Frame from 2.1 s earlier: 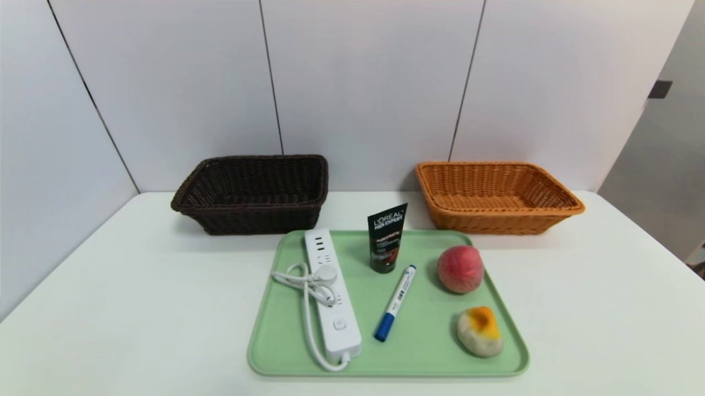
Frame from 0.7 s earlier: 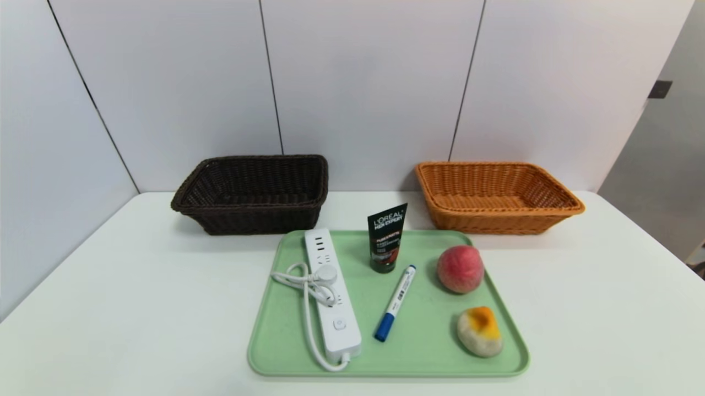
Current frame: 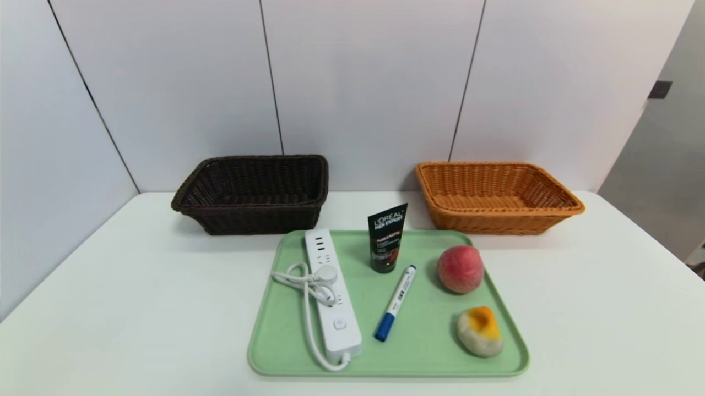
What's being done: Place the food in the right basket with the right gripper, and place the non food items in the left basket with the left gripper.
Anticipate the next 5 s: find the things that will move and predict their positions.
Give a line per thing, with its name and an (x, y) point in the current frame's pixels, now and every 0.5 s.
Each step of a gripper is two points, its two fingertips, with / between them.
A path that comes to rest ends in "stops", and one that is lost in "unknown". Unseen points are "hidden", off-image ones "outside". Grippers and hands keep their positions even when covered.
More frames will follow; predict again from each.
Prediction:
robot's left gripper: outside outside/(38, 335) (39, 269)/(104, 271) (146, 249)/(201, 246) (224, 255)/(283, 260) (284, 247)/(348, 244) (290, 258)/(353, 252) (294, 270)/(355, 261) (299, 263)/(358, 253) (290, 265)/(351, 257) (288, 278)/(348, 267)
robot's right gripper: outside outside (674, 275)/outside (603, 251)/(656, 235) (555, 243)/(599, 221) (542, 240)/(586, 218) (534, 248)/(577, 227) (526, 249)/(570, 231) (524, 250)/(568, 233) stops

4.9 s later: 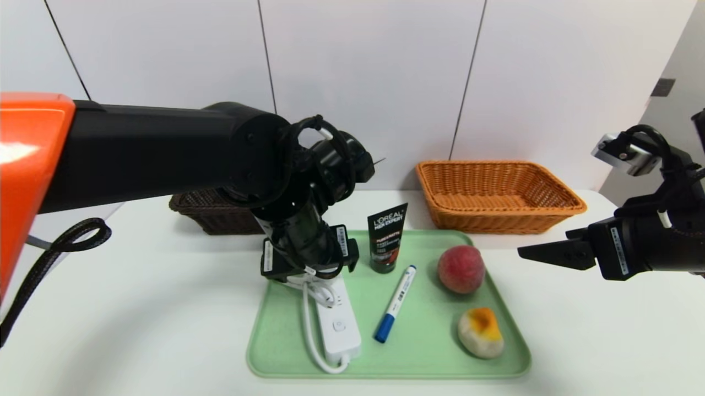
white power strip: (327, 296) (327, 296) (327, 296) (327, 296) (325, 295) (322, 295) (317, 289) (312, 279) (307, 271) (302, 264) (296, 253)
robot's left gripper: (287, 275)/(348, 265) (292, 285)/(350, 274) (295, 292)/(352, 281) (297, 288)/(351, 277) (302, 286)/(347, 276) (308, 286)/(338, 280) (302, 285)/(332, 279) (298, 268)/(329, 261) (288, 255)/(322, 248) (287, 253)/(322, 246) (283, 242)/(319, 234)

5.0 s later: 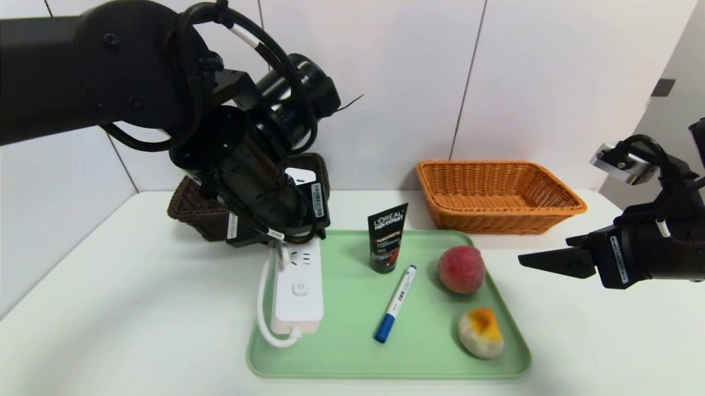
white power strip: (296, 253) (252, 221) (233, 185) (225, 149) (227, 133) (239, 158) (246, 175) (248, 186) (250, 196) (250, 199) hidden
robot's left gripper: (283, 242)/(319, 234) (262, 219)/(298, 215) (210, 176)/(240, 184) (212, 137)/(231, 158) (228, 116)/(240, 140) (241, 143)/(250, 165) (241, 144)/(255, 174) (235, 124)/(258, 161) (254, 125)/(303, 147) (302, 172)/(365, 179) (317, 234)/(385, 247)
robot's right gripper: (525, 261)/(569, 243) (526, 260)/(570, 242) (526, 262)/(570, 243) (528, 266)/(572, 248) (526, 265)/(570, 246) (526, 267)/(570, 249) (528, 267)/(572, 249) (529, 267)/(574, 249) (531, 269)/(576, 251) (535, 272)/(579, 254) (539, 272)/(584, 254)

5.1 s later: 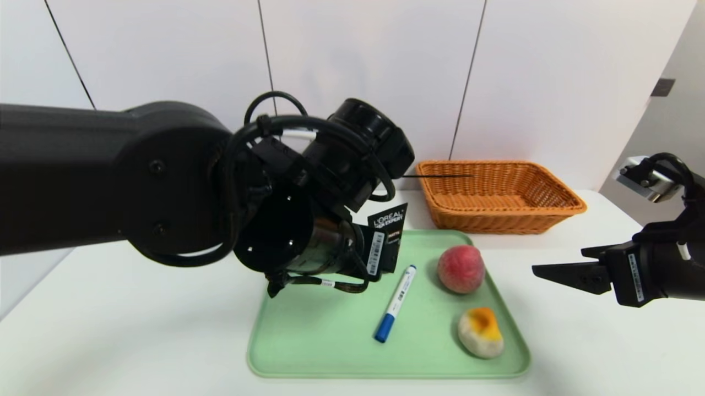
black face wash tube: (386, 238) (386, 238) (386, 238) (386, 238) (386, 238) (385, 231) (376, 199) (325, 140) (289, 142) (292, 160) (301, 166)
robot's left gripper: (321, 245)/(388, 260) (360, 258)/(420, 288) (357, 232)/(409, 252) (371, 226)/(418, 244) (382, 231)/(412, 243) (393, 228)/(400, 230) (381, 188)/(389, 190) (318, 120)/(325, 121) (287, 137)/(294, 138) (297, 159)/(303, 160) (292, 166)/(310, 169)
robot's right gripper: (539, 272)/(584, 254) (540, 275)/(586, 258) (542, 274)/(588, 258) (542, 274)/(589, 258) (542, 275)/(588, 259) (541, 277)/(588, 261) (543, 284)/(589, 267) (541, 283)/(587, 266) stops

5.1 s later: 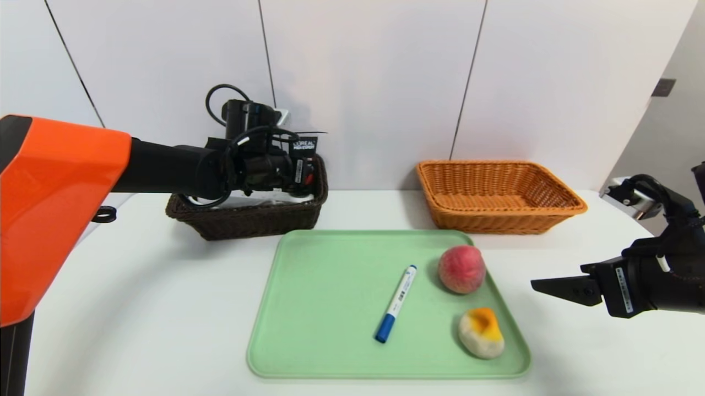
blue and white marker: (395, 304) (395, 304) (395, 304) (395, 304) (395, 304) (395, 304) (395, 304) (395, 304) (388, 299) (377, 281) (321, 188)
robot's left gripper: (291, 166)/(311, 168) (277, 147)/(311, 150) (275, 114)/(322, 116) (323, 192)/(381, 205) (339, 241)/(397, 267) (359, 266)/(418, 286) (363, 284)/(419, 304) (366, 289)/(412, 307) (387, 300)/(391, 302) (378, 280)/(383, 282) (317, 187)/(322, 189)

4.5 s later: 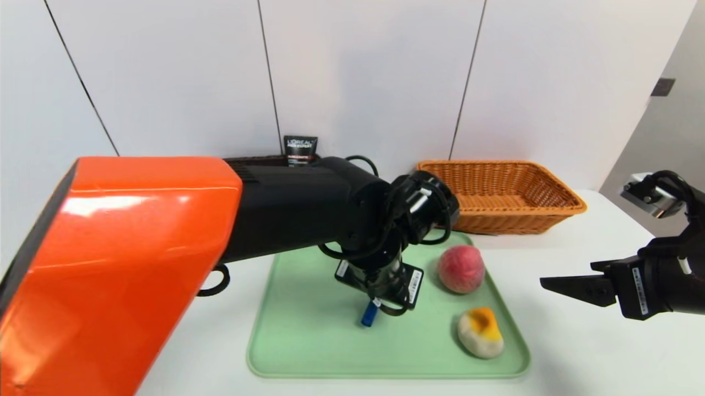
blue and white marker: (381, 287) (324, 194) (258, 149) (240, 149) (240, 164) (240, 180) hidden hidden hidden hidden hidden
robot's left gripper: (380, 284)/(384, 286) (324, 192)/(329, 194) (244, 144)/(247, 148) (217, 146)/(218, 150) (233, 158)/(234, 161) (239, 167)/(242, 174) (230, 150)/(243, 176) (209, 126)/(245, 151) (199, 185)/(256, 197) (208, 256)/(270, 277) (202, 264)/(265, 289)
robot's right gripper: (547, 284)/(593, 267) (544, 277)/(591, 261) (544, 280)/(590, 264) (544, 285)/(591, 268) (544, 290)/(591, 274) (543, 292)/(590, 276) (544, 292)/(590, 276) (548, 282)/(595, 265) (543, 248)/(590, 233) (494, 246)/(538, 230) (446, 255)/(491, 240)

